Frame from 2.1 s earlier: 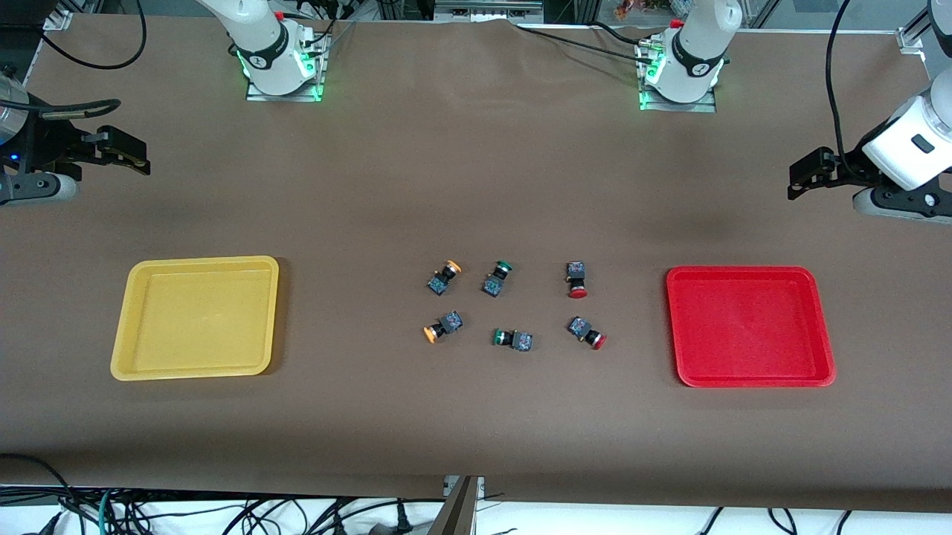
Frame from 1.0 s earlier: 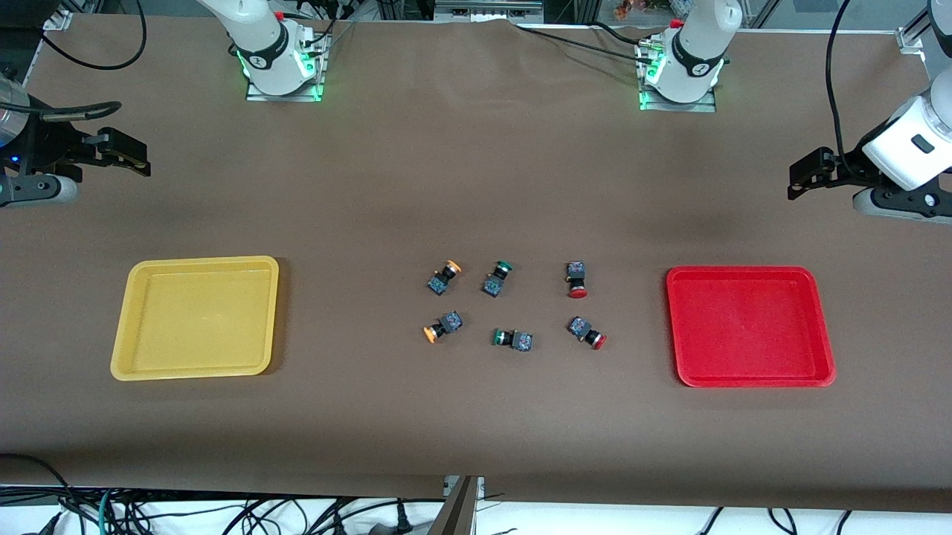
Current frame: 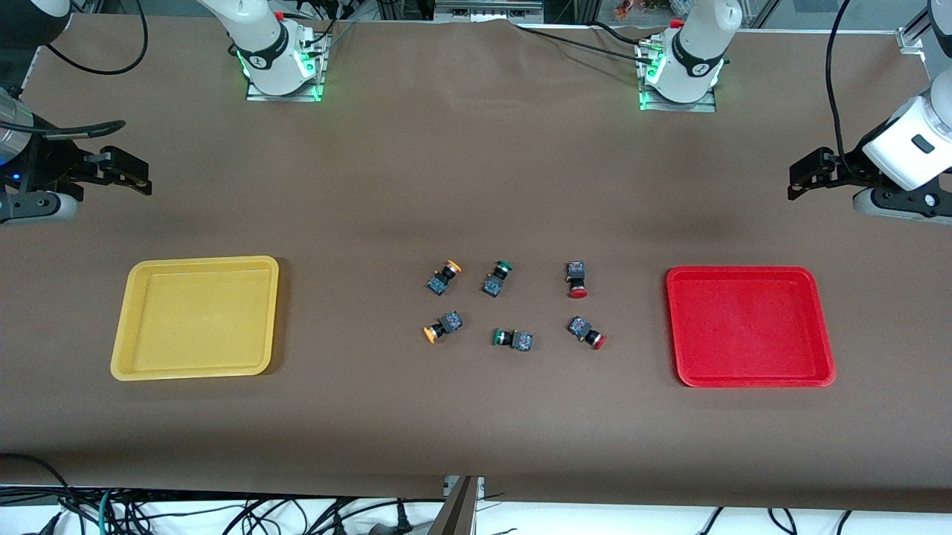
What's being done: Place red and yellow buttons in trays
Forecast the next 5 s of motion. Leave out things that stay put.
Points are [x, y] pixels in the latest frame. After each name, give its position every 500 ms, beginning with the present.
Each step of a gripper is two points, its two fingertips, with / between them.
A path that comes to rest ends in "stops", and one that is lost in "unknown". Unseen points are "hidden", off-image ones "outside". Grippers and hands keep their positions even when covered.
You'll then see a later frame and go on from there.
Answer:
yellow push button: [443, 276] [443, 276] [443, 276] [443, 276] [443, 276] [443, 276] [443, 276] [443, 277] [399, 303] [274, 314] [175, 320]
red push button: [576, 279] [576, 279] [576, 279] [576, 279] [576, 279] hidden hidden hidden hidden [657, 303] [716, 309]
robot's left gripper: [791, 194]/[851, 202] [787, 197]/[845, 205] [757, 215]/[813, 221] [692, 234]/[745, 236] [596, 264]/[644, 261] [568, 276]/[609, 273] [560, 283]/[600, 280] [559, 285]/[595, 283] [569, 287]/[582, 286] [615, 302]/[630, 300] [707, 319]/[721, 317]
robot's right gripper: [84, 195]/[146, 190] [101, 206]/[161, 201] [156, 249]/[210, 246] [284, 290]/[326, 306] [382, 284]/[415, 305] [408, 281]/[439, 303] [421, 274]/[452, 294] [432, 279]/[447, 289] [387, 308]/[402, 316] [265, 324]/[284, 327] [166, 323]/[184, 324]

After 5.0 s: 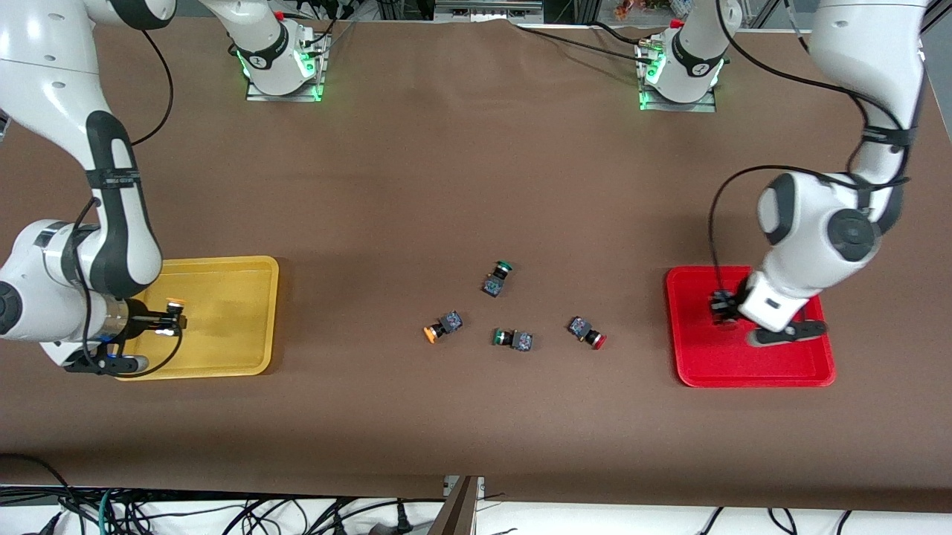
yellow push button: [442, 327] [442, 327] [442, 327] [442, 327] [442, 327] [440, 328] [429, 334] [418, 341] [395, 345] [289, 338] [220, 326]
red push button: [588, 333] [588, 333] [588, 333] [588, 333] [588, 333] [588, 333] [588, 333] [588, 333] [594, 334] [643, 339] [743, 327]
robot's left gripper: [712, 320]/[727, 318] [722, 328]/[735, 326] [709, 334]/[730, 333] [720, 340]/[761, 338] [652, 335]/[692, 326] [589, 334]/[620, 311] [585, 345]/[604, 311] [577, 348]/[594, 317] [581, 345]/[589, 331] [633, 347]/[646, 334] [731, 335]/[748, 330]
robot's right gripper: [164, 323]/[182, 323] [162, 326]/[179, 327] [155, 333]/[182, 333] [253, 335]/[291, 343] [355, 319]/[384, 343] [417, 314]/[440, 341] [432, 320]/[455, 346] [438, 327]/[451, 341] [392, 341]/[408, 353] [281, 340]/[301, 346] [210, 329]/[231, 331]

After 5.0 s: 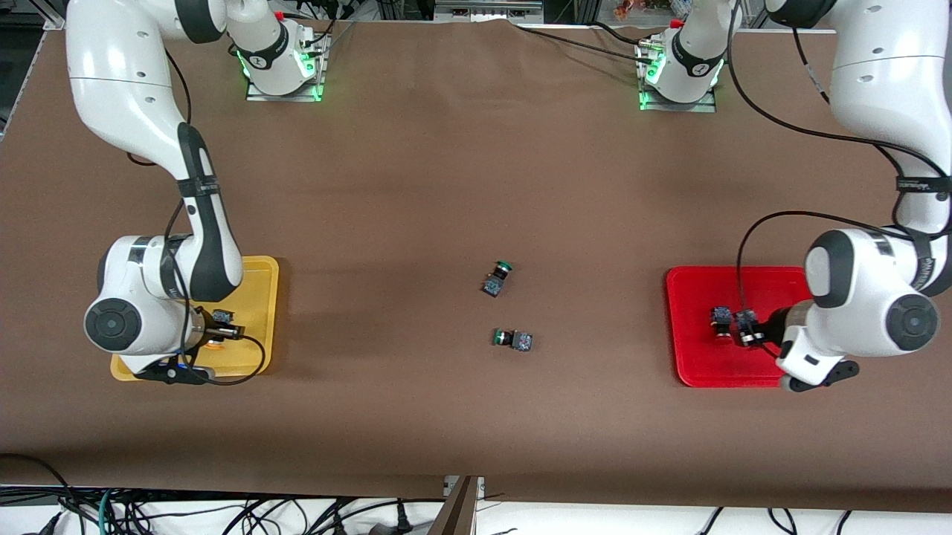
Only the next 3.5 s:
robot's left gripper: [734, 335]/[752, 330] [749, 332]/[766, 331] [744, 332]/[777, 333] [788, 306]/[835, 309] [807, 238]/[861, 243] [781, 202]/[838, 207] [797, 188]/[856, 193] [795, 183]/[854, 188]
robot's right gripper: [209, 328]/[230, 331] [211, 316]/[230, 320] [187, 320]/[224, 324] [136, 296]/[188, 297] [103, 260]/[162, 259] [88, 225]/[150, 222] [65, 180]/[127, 178] [83, 186]/[144, 181]

